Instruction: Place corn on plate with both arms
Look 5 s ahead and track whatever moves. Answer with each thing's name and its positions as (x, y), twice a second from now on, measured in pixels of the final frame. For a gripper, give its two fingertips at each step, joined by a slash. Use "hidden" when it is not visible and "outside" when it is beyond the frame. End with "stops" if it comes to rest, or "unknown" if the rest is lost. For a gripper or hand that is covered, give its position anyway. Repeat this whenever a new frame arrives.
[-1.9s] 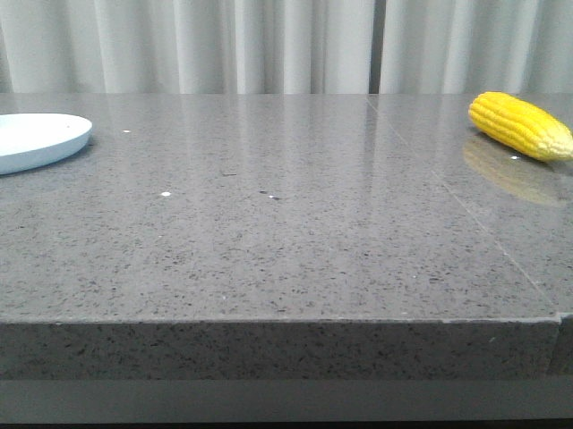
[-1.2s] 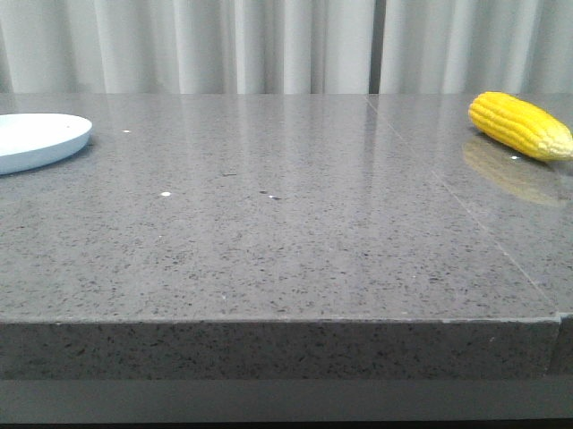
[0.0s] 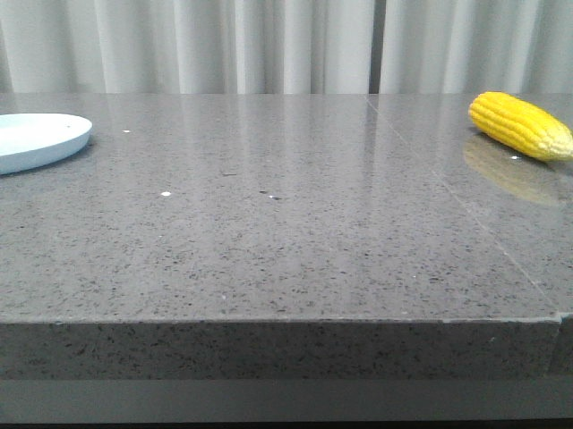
light blue plate: (1, 144) (1, 144) (1, 144) (1, 144) (1, 144) (1, 144) (1, 144) (1, 144) (21, 138) (101, 117) (225, 102)
robot's left gripper: outside outside outside outside outside outside outside outside outside (10, 62)/(12, 62) (171, 61)/(172, 60)

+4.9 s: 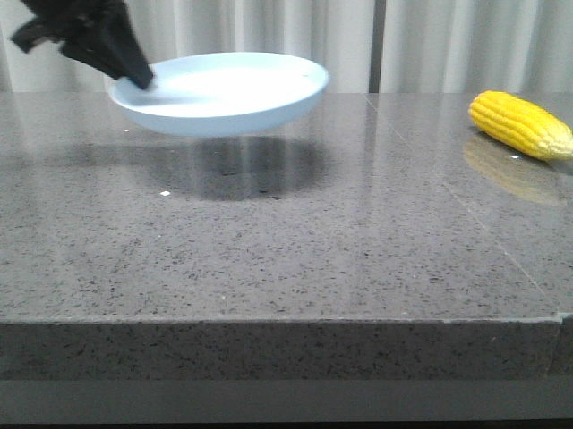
light blue plate: (219, 94) (245, 128) (271, 161) (276, 168) stops
robot's left gripper: (145, 49)/(146, 48) (202, 110)/(205, 109) (174, 115)/(211, 105) outside outside outside outside stops
robot's right gripper: outside outside outside outside outside outside outside outside outside (538, 76)/outside (493, 129)/(549, 129)

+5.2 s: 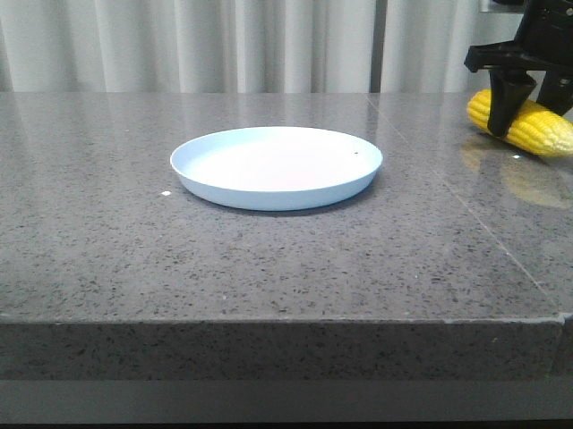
yellow corn cob: (521, 123) (498, 77) (354, 105) (267, 129) (265, 139) stops
robot's right gripper: (499, 130)/(536, 131) (470, 82)/(507, 85) (300, 72)/(339, 77) (244, 142)/(288, 148) (270, 59)/(336, 64) outside outside outside outside outside outside

